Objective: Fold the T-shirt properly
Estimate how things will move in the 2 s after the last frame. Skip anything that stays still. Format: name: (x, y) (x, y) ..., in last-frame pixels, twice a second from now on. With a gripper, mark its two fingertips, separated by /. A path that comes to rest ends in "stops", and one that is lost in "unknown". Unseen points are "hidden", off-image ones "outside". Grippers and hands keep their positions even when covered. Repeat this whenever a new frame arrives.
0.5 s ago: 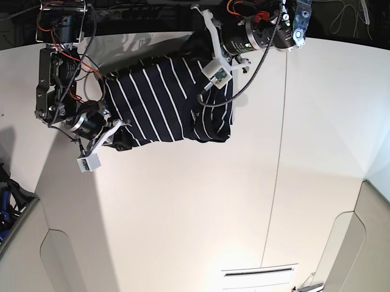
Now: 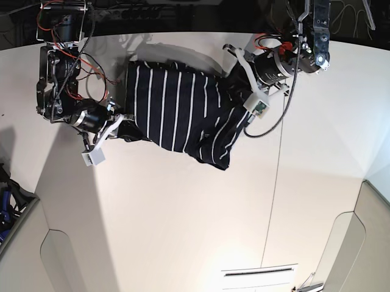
navy T-shirt with white stripes: (182, 111) (193, 114) (199, 108) (202, 106) (203, 106)
robot's left gripper: (227, 90)/(223, 86) (238, 121)/(233, 118) (235, 135)/(230, 132) (237, 142)/(232, 139) (277, 103)/(272, 101)
robot's right gripper: (138, 139)/(138, 139) (146, 110)/(146, 110) (169, 84)/(169, 84) (180, 82)/(180, 82) (132, 67)/(132, 67)

